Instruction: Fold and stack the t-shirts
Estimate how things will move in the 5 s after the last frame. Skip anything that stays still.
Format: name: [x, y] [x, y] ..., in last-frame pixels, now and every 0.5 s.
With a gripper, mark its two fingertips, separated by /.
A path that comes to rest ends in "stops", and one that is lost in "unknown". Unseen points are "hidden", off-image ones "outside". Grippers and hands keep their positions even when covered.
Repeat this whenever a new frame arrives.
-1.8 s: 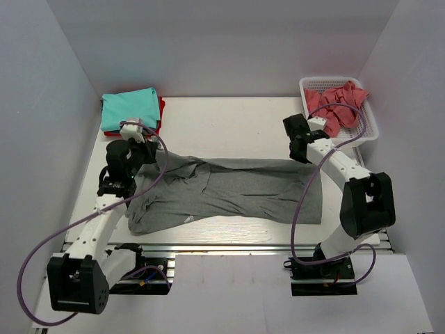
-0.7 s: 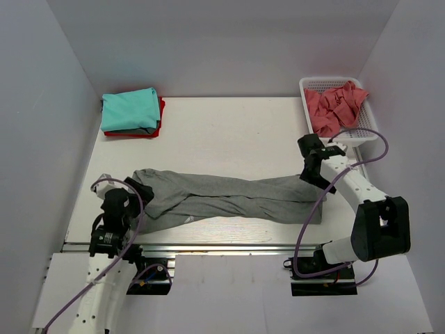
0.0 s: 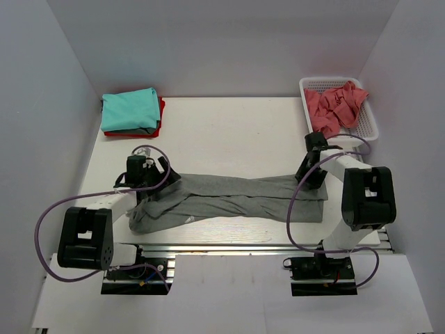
grey t-shirt: [221, 199] [227, 193] [229, 185] [231, 178] [225, 176] [226, 174] [225, 175] [223, 170] stops
robot's left gripper: [163, 186]/[179, 177] [166, 177]/[181, 168] [183, 138]/[198, 134] [226, 112]/[238, 112] [230, 106]/[243, 104] [220, 67]/[238, 70] [173, 142]/[194, 143] [178, 173]/[197, 172] [187, 189]/[204, 190] [196, 230]/[209, 232] [206, 234]/[214, 236]
robot's right gripper: [301, 182]/[311, 187] [309, 174]/[327, 186] [283, 179]/[301, 185] [240, 220]/[256, 214] [229, 229]/[241, 217] [230, 181]/[249, 174] [210, 141]/[229, 136] [211, 148]/[228, 144] [202, 143]/[220, 141] [233, 181]/[251, 177] [250, 230]/[265, 227]

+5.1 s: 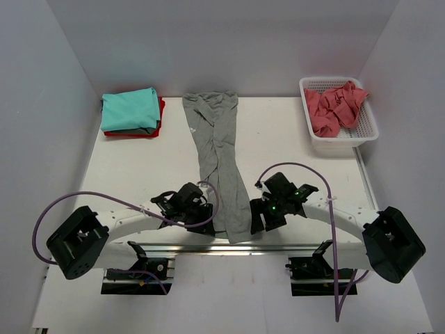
grey t-shirt: [222, 167] [221, 167] [221, 167] [218, 155] [216, 145] [216, 140] [213, 136] stops
robot's left gripper: [207, 232]/[214, 234] [211, 233]/[211, 233] [210, 237]/[210, 237] [208, 210]/[208, 210] [199, 166]/[199, 166] [195, 137]/[195, 137] [194, 131]/[194, 131] [179, 123]/[198, 119] [182, 161]/[201, 158] [192, 175]/[203, 175] [201, 173]/[201, 173]
robot's right gripper: [251, 232]/[265, 229] [254, 236]/[254, 236] [249, 238]/[249, 238] [244, 209]/[244, 209] [241, 167]/[241, 167] [238, 130]/[238, 130] [232, 122]/[232, 122] [221, 123]/[237, 120] [233, 152]/[248, 149] [232, 173]/[243, 171] [232, 174]/[232, 174]

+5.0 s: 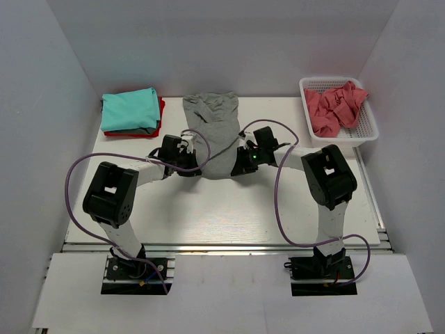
grey t-shirt: [213, 135] [211, 131] [215, 149] [214, 143] [213, 138] [212, 138] [210, 138] [210, 138] [211, 138] [210, 133] [210, 130]
robot's left gripper: [201, 173]/[201, 173] [194, 165]/[194, 165] [201, 192]/[201, 192] [195, 156]/[195, 156] [190, 123]/[190, 123] [186, 121]/[186, 121] [177, 116]/[194, 111] [183, 126]/[197, 123] [196, 134]/[196, 134] [193, 126]/[193, 126] [186, 127]/[192, 126]
robot's right gripper: [231, 174]/[232, 174] [241, 164]/[241, 164] [246, 187]/[246, 187] [240, 146]/[240, 146] [232, 111]/[232, 111] [226, 113]/[226, 113] [224, 106]/[239, 106] [225, 116]/[235, 114] [225, 134]/[229, 134] [228, 126]/[228, 126] [231, 118]/[231, 118]

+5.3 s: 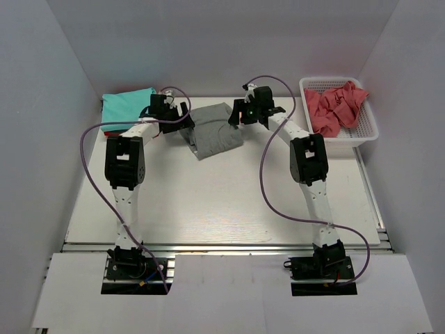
grey t-shirt: [211, 131] [211, 131] [217, 135] [226, 177] [231, 190] [231, 190] [231, 189] [229, 184] [227, 178] [225, 172] [225, 172]
robot's left gripper: [178, 129]/[194, 125] [191, 119]/[206, 117] [211, 147]/[223, 145] [209, 190]/[223, 191] [206, 156]/[222, 158] [211, 165]/[215, 166] [215, 163]/[215, 163] [209, 153]/[209, 153] [203, 152]/[203, 152] [189, 142]/[207, 142] [198, 160]/[210, 160]
robot's right gripper: [229, 121]/[240, 120] [225, 114]/[238, 112] [226, 141]/[228, 141] [235, 200]/[239, 199] [246, 170]/[257, 168] [250, 175]/[258, 175] [250, 169]/[250, 169] [258, 159]/[258, 159] [248, 154]/[248, 154] [240, 142]/[249, 141] [248, 163]/[252, 163]

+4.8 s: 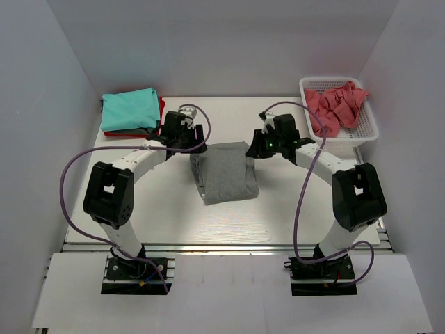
grey t-shirt: [225, 172] [225, 172] [223, 170] [222, 169] [222, 169] [222, 168] [222, 168] [220, 168] [217, 162] [217, 158] [217, 157]
robot's left gripper: [194, 148]/[207, 148] [203, 162]/[207, 162] [201, 155]/[201, 155] [195, 160]/[195, 160] [189, 160]/[202, 159] [194, 139]/[202, 138] [197, 147]/[197, 147] [192, 145]/[192, 145] [188, 139]/[188, 139] [186, 140]/[186, 140] [173, 131]/[192, 128]
robot's right gripper: [247, 154]/[250, 153] [246, 167]/[251, 167] [247, 163]/[247, 163] [249, 162]/[249, 162] [247, 159]/[249, 159] [240, 136]/[243, 136] [235, 145]/[237, 144] [234, 141]/[234, 141] [236, 131]/[236, 131] [233, 132]/[233, 132] [232, 117]/[248, 115]

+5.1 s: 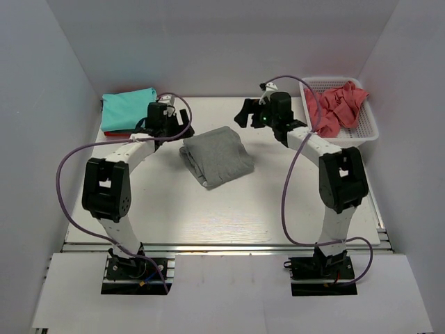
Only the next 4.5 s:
grey t-shirt: [217, 157] [218, 157] [216, 152] [209, 135] [192, 121] [156, 108] [140, 96] [133, 96] [129, 103] [127, 105]
robot's left gripper: [175, 136]/[194, 132] [189, 166]/[204, 158] [196, 164]/[205, 159] [203, 145]/[203, 145] [187, 108]/[187, 108] [151, 95]/[151, 95] [132, 82]/[132, 82] [117, 84]/[117, 84] [101, 94]/[116, 96] [96, 89]/[116, 89]
robot's right gripper: [235, 118]/[252, 117] [248, 127]/[266, 128] [249, 128]/[267, 129] [253, 133]/[272, 132] [256, 132]/[275, 132] [253, 133]/[272, 132] [245, 126]/[263, 125] [240, 121]/[258, 120] [239, 123]/[257, 121] [237, 124]/[255, 122]

